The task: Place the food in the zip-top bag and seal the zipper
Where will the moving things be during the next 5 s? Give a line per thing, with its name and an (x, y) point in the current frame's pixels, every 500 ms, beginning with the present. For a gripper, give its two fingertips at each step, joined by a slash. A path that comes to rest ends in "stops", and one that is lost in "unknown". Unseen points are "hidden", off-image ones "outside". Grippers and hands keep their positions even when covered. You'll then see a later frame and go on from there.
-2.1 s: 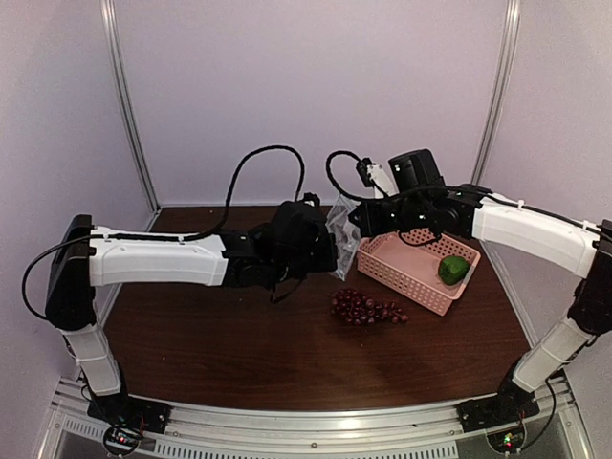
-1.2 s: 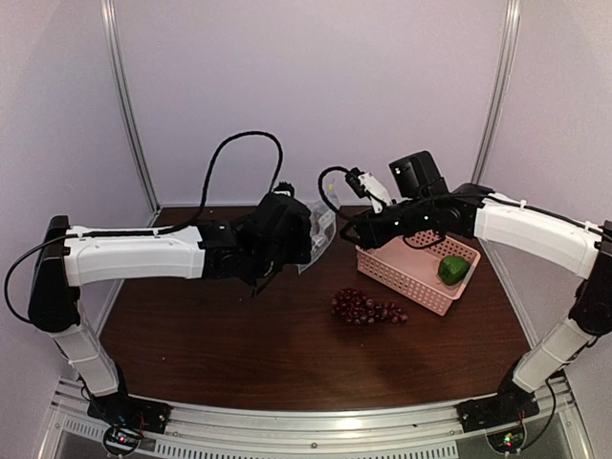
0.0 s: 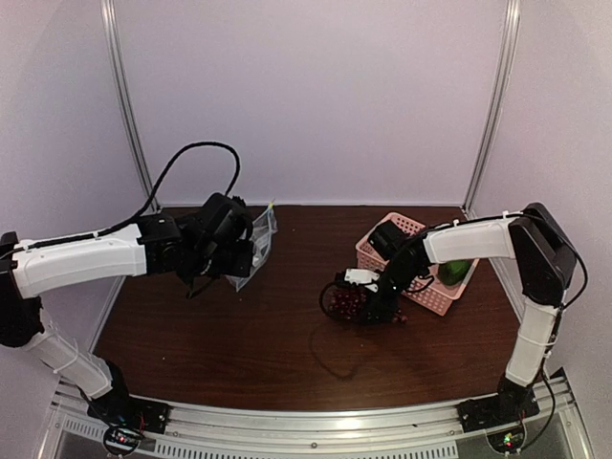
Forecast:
clear zip-top bag with blue zipper: (251, 249) (279, 261) (292, 258) (286, 264) (286, 263) (291, 253) (284, 245) (275, 235) (275, 249) (285, 260) (287, 285)
bunch of red grapes: (362, 306) (350, 265) (321, 249) (314, 257) (313, 270) (315, 280) (313, 270) (305, 260) (302, 263) (308, 270) (303, 317)
robot's left gripper: (241, 254)/(241, 254) (269, 266)/(269, 266) (290, 266)/(290, 266) (297, 255)/(297, 255) (297, 260)/(297, 260) (315, 269)/(315, 269) (314, 274)/(314, 274) (294, 268)/(294, 268) (303, 270)/(303, 270) (309, 270)/(309, 270) (296, 289)/(296, 289)
robot's right gripper: (362, 322)/(365, 304) (358, 282)/(358, 274) (323, 245)/(324, 245) (312, 246)/(314, 248) (313, 269)/(316, 272) (310, 282)/(312, 284) (313, 257)/(315, 258) (299, 254)/(299, 256) (294, 245)/(294, 248) (302, 247)/(308, 253) (323, 263)/(336, 266)

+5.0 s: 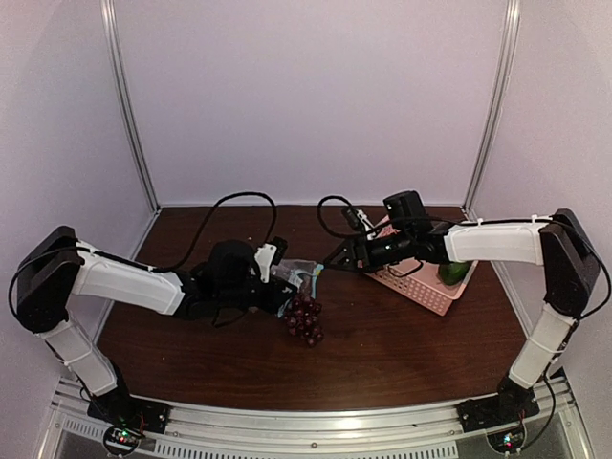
clear zip-top bag with blue zipper: (287, 285) (286, 284) (283, 283) (278, 282) (275, 283) (269, 300) (262, 313) (250, 316) (246, 314) (250, 315) (286, 317)
bunch of red grapes: (303, 317) (303, 317) (303, 317) (302, 317) (300, 306) (290, 303) (279, 312) (269, 318) (263, 320) (262, 320) (296, 320)
robot's left gripper: (295, 289)/(295, 289) (295, 288)/(295, 288) (293, 295)/(293, 295) (294, 296)/(294, 296) (295, 300)/(295, 300) (300, 292)/(300, 292) (298, 293)/(298, 293) (283, 310)/(283, 310) (276, 312)/(276, 312) (286, 311)/(286, 311) (306, 291)/(306, 291)
robot's right gripper: (325, 263)/(339, 265) (329, 299)/(341, 299) (310, 313)/(322, 310) (299, 317)/(302, 316) (301, 293)/(301, 293) (296, 281)/(296, 282) (286, 301)/(287, 302) (279, 304)/(287, 308) (287, 315)/(295, 314) (262, 316)/(265, 320) (293, 269)/(300, 268)

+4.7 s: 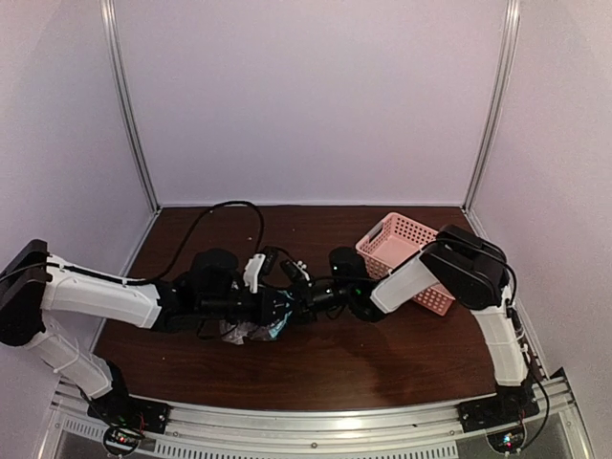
clear zip-top bag with blue zipper: (254, 317) (315, 317) (318, 308) (324, 303) (329, 290) (330, 282) (317, 289) (315, 290) (315, 291) (321, 291) (317, 294)
bunch of red grapes: (264, 319) (325, 320) (324, 309) (328, 302) (332, 291) (332, 285) (322, 290) (318, 290) (318, 292) (327, 293) (324, 292)
light green bumpy cucumber: hidden hidden hidden hidden hidden hidden hidden hidden (401, 246) (353, 248) (326, 265)
robot's left gripper: (296, 305)/(296, 305) (311, 283)/(311, 283) (318, 273)/(318, 273) (317, 273)/(317, 273) (321, 272)/(321, 272) (320, 272)/(320, 272) (313, 272)/(313, 272) (308, 280)/(308, 280) (310, 280)/(310, 280) (320, 273)/(320, 273) (316, 273)/(316, 273)
robot's right gripper: (266, 309)/(269, 315) (328, 247)/(335, 237) (357, 291)/(368, 284) (345, 299)/(348, 298) (346, 252)/(346, 252) (346, 252)/(351, 250) (392, 238)/(403, 230) (388, 277)/(396, 268) (399, 255)/(404, 250) (361, 251)/(362, 243) (335, 278)/(332, 266)

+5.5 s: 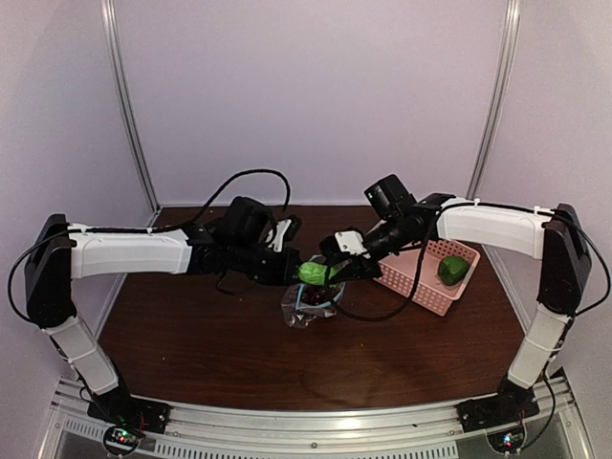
bunch of red grapes: (318, 292) (319, 291) (321, 297) (325, 303) (319, 304) (314, 304) stops
light green bumpy cucumber: (318, 273) (322, 269) (323, 285) (326, 291) stops
green bell pepper: (453, 270) (453, 270) (453, 270) (453, 270) (453, 270) (453, 270) (453, 270) (451, 263) (444, 245) (358, 299) (382, 413)
robot's right gripper: (329, 281)/(325, 268) (338, 277)/(327, 257) (340, 274)/(333, 260) (326, 288)/(325, 284) (329, 288)/(327, 276) (413, 241)/(419, 226) (437, 264)/(449, 251) (446, 267)/(456, 257) (450, 247)/(456, 241) (376, 246)/(377, 240) (360, 286)/(357, 271)

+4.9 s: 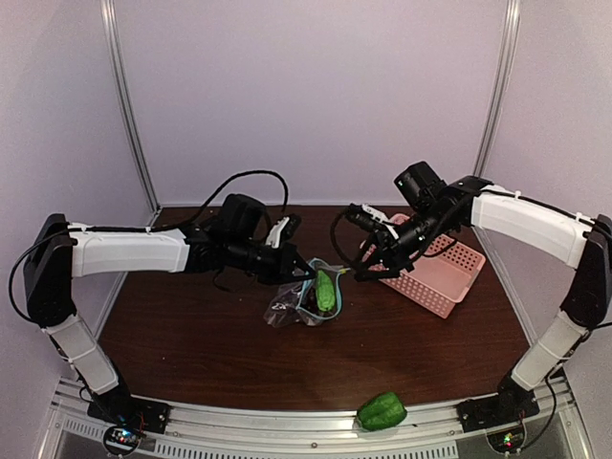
clear zip-top bag with blue zipper: (304, 296) (302, 296) (300, 296) (298, 296) (297, 296) (292, 295) (286, 304) (307, 315) (312, 311) (314, 317) (311, 317)
bunch of red grapes: (311, 302) (307, 301) (304, 301) (302, 300) (301, 300) (293, 301) (284, 307) (304, 321) (311, 319) stops
light green bumpy cucumber: (325, 291) (323, 292) (322, 294) (320, 293) (318, 292) (309, 281) (302, 290) (303, 292) (336, 308) stops
green bell pepper: (382, 412) (385, 424) (386, 426) (371, 398) (329, 306) (319, 283) (310, 297) (313, 287) (326, 302) (326, 311) (319, 316)
robot's left gripper: (314, 275)/(314, 275) (307, 275)/(307, 275) (303, 279)/(303, 279) (299, 279)/(299, 279) (303, 282)/(303, 282) (302, 282)/(302, 282) (303, 291)/(303, 291) (307, 282)/(307, 282) (317, 281)/(317, 281) (307, 298)/(307, 298) (304, 294)/(304, 294)
robot's right gripper: (356, 279)/(354, 268) (425, 400)/(393, 364) (403, 437)/(375, 403) (379, 410)/(364, 388) (325, 322)/(325, 299) (315, 291)/(324, 278) (300, 302)/(308, 294) (300, 289)/(314, 272) (329, 283)/(338, 253) (343, 298)/(349, 279) (338, 305)/(339, 282)

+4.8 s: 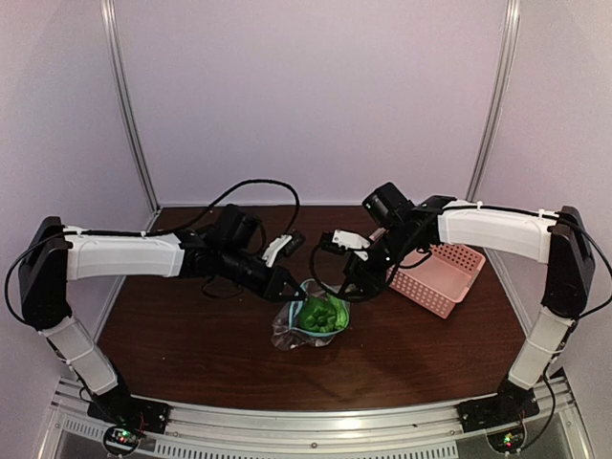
clear zip-top bag with blue zipper: (311, 317) (311, 317) (319, 317) (324, 316) (326, 315) (327, 313) (321, 304) (320, 301) (316, 313) (305, 322) (300, 319)
bunch of red grapes: (309, 322) (309, 322) (312, 322) hidden hidden hidden (300, 316) (301, 319) (297, 328) (288, 335) (285, 333)
light green bumpy cucumber: (337, 312) (337, 313) (339, 309) (342, 307) (343, 306) (344, 305) (344, 296) (350, 293) (347, 306) (336, 322) (334, 313)
green bell pepper: (318, 315) (319, 318) (329, 320) (335, 321) (337, 321) (337, 319) (330, 303) (322, 293) (314, 304) (304, 315) (303, 312)
robot's left gripper: (304, 297)/(304, 297) (296, 285)/(304, 289) (279, 328)/(286, 340) (306, 322)/(315, 335) (312, 322)/(321, 339) (309, 325)/(313, 336) (307, 310)/(307, 310) (289, 297)/(289, 297) (270, 312)/(270, 312) (271, 305)/(271, 305) (270, 305)/(270, 305)
robot's right gripper: (340, 295)/(344, 275) (334, 299)/(334, 289) (334, 292)/(334, 292) (334, 291)/(334, 291) (334, 292)/(334, 292) (333, 292)/(333, 292) (340, 278)/(340, 278) (356, 261)/(356, 261) (376, 309)/(373, 294) (361, 320)/(360, 301) (354, 307)/(353, 301)

